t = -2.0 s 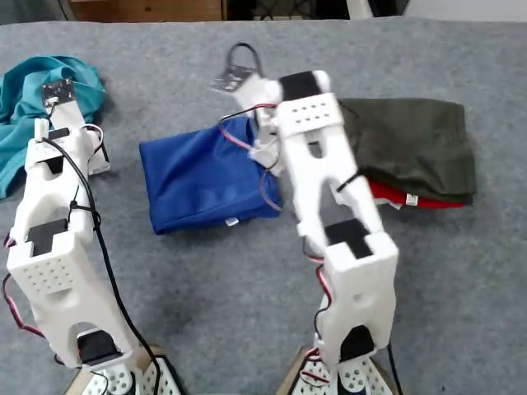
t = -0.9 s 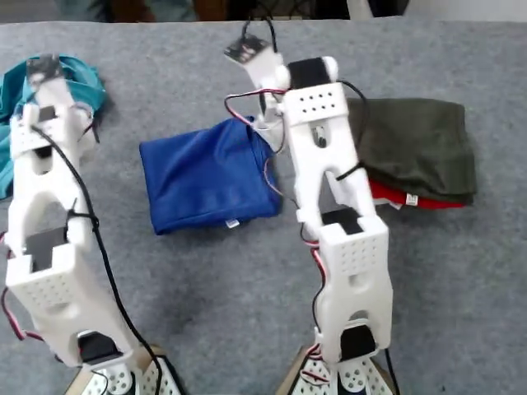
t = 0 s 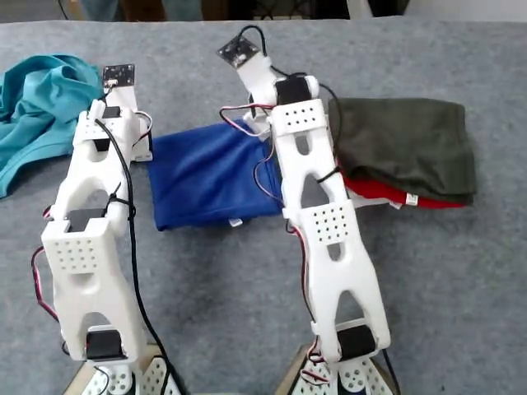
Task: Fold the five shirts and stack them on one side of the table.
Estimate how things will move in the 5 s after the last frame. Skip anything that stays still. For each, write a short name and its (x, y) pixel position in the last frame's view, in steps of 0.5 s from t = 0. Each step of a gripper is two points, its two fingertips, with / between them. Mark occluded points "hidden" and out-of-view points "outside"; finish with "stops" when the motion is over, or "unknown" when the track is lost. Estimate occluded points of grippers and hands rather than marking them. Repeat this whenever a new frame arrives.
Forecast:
left gripper: (144, 158)/(137, 158) (145, 157)/(138, 157) (152, 164)/(145, 164) (157, 166)/(151, 166) (152, 159)/(145, 159) (162, 193)/(155, 193) (172, 218)/(166, 218) (165, 193)/(158, 193) (140, 169)/(133, 170) (107, 157)/(100, 159) (75, 191)/(68, 193)
right gripper: (264, 143)/(271, 140) (272, 138)/(279, 134) (271, 185)/(278, 182) (281, 199)/(287, 196) (282, 182)/(289, 178) (275, 163)/(281, 159) (272, 152)/(279, 148) (273, 150)/(280, 146) (275, 144)/(282, 141) (279, 135)/(286, 132) (272, 171)/(283, 168)

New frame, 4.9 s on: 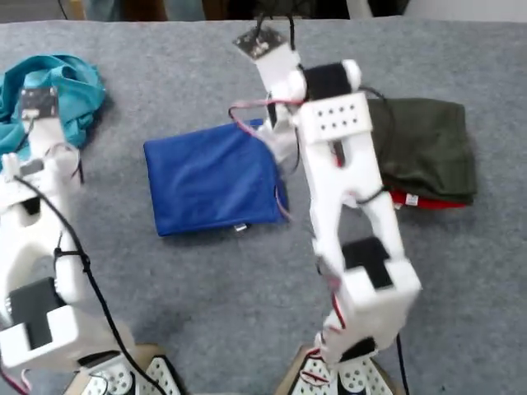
folded blue shirt: (213, 177) (213, 177) (212, 177) (210, 174) (210, 177) (213, 178) (213, 178) (215, 173) (218, 164) (228, 136) (235, 113)
left gripper: (74, 186)/(68, 188) (78, 212)/(72, 214) (78, 212)/(72, 214) (78, 212)/(72, 214) (75, 204)/(68, 206) (78, 170)/(65, 175) (146, 163)/(116, 172) (172, 153)/(145, 161) (172, 141)/(159, 145) (187, 107)/(180, 110) (194, 86)/(187, 89)
right gripper: (278, 163)/(287, 160) (249, 202)/(268, 202) (247, 206)/(273, 207) (247, 203)/(268, 206) (256, 207)/(266, 207) (260, 206)/(268, 206) (261, 206)/(268, 206) (262, 201)/(270, 201) (264, 193)/(272, 193) (278, 166)/(285, 166) (292, 143)/(300, 143)

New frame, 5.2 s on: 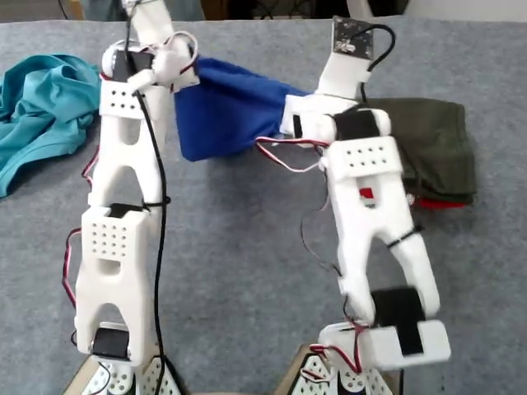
folded blue shirt: (235, 109) (207, 121) (196, 124) (198, 126) (196, 126) (199, 126) (201, 127) (204, 127) (205, 128) (197, 138) (172, 166)
left gripper: (191, 85)/(184, 88) (157, 105)/(151, 108) (144, 122)/(135, 128) (140, 120)/(125, 129) (133, 110)/(109, 123) (149, 125)/(126, 137) (166, 140)/(143, 151) (176, 148)/(156, 158) (175, 151)/(162, 157) (162, 165)/(155, 166) (134, 191)/(126, 192)
right gripper: (296, 138)/(304, 138) (267, 136)/(275, 136) (257, 134)/(268, 134) (259, 127)/(279, 127) (262, 122)/(282, 122) (266, 120)/(286, 120) (270, 118)/(290, 118) (273, 117)/(292, 117) (277, 116)/(297, 116) (288, 112)/(307, 113) (270, 117)/(289, 117)

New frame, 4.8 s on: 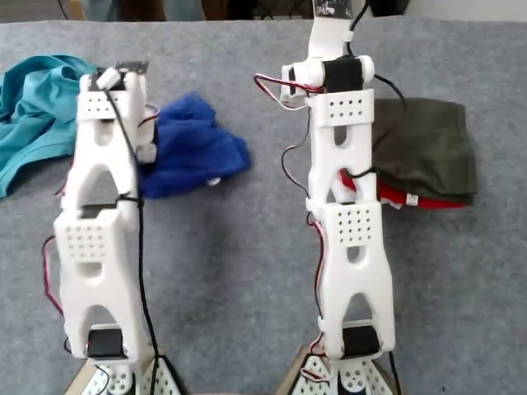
folded blue shirt: (183, 150) (157, 191) (130, 233) (125, 241) (124, 241) (124, 241) (124, 241) (124, 241) (124, 239) stops
left gripper: (148, 173)/(141, 173) (112, 218)/(104, 220) (76, 264)/(67, 268) (62, 274)/(50, 281) (53, 275)/(38, 286) (44, 276)/(26, 291) (49, 278)/(30, 293) stops
right gripper: (291, 107)/(311, 109) (238, 132)/(256, 130) (185, 158)/(200, 151) (169, 179)/(183, 170) (162, 199)/(175, 190) (155, 220)/(166, 210) (156, 217)/(166, 209) (158, 214)/(165, 209) (153, 197)/(159, 191) (148, 180)/(154, 174) (155, 176)/(162, 168)

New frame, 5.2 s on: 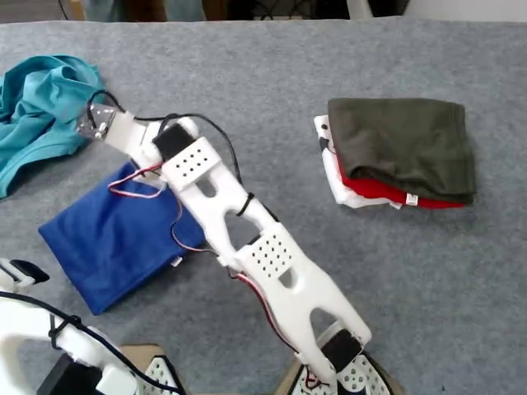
left gripper: (49, 278)/(31, 293) (64, 235)/(42, 253) (67, 206)/(44, 226) (65, 212)/(44, 230) (60, 215)/(43, 230) (54, 219)/(42, 229) (48, 223)/(39, 231) (41, 231)/(33, 237) (47, 229)/(33, 240) (57, 226)/(36, 241) (67, 223)/(39, 242)
right gripper: (160, 175)/(166, 167) (178, 162)/(190, 152) (178, 180)/(196, 171) (178, 208)/(199, 201) (179, 209)/(200, 202) (181, 210)/(201, 203) (176, 216)/(196, 208) (164, 228)/(185, 218) (162, 231)/(180, 222) (162, 231)/(177, 224) (163, 232)/(174, 227)

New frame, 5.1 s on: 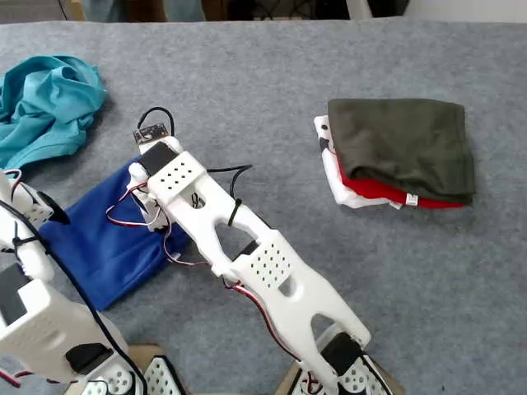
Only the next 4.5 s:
folded blue shirt: (120, 231) (121, 231) (121, 231) (123, 226) (134, 211) (145, 203) (149, 203) stops
left gripper: (69, 222)/(40, 242) (71, 223)/(45, 240) (73, 225)/(51, 239) (70, 218)/(57, 227) (65, 195)/(54, 203) (85, 201)/(63, 209) (94, 209)/(67, 219) (99, 205)/(75, 216) (100, 199)/(82, 211) (102, 197)/(86, 207)
right gripper: (163, 232)/(173, 227) (163, 232)/(172, 227) (163, 232)/(171, 227) (164, 227)/(171, 222) (172, 201)/(180, 196) (188, 191)/(196, 187) (196, 200)/(204, 196) stops

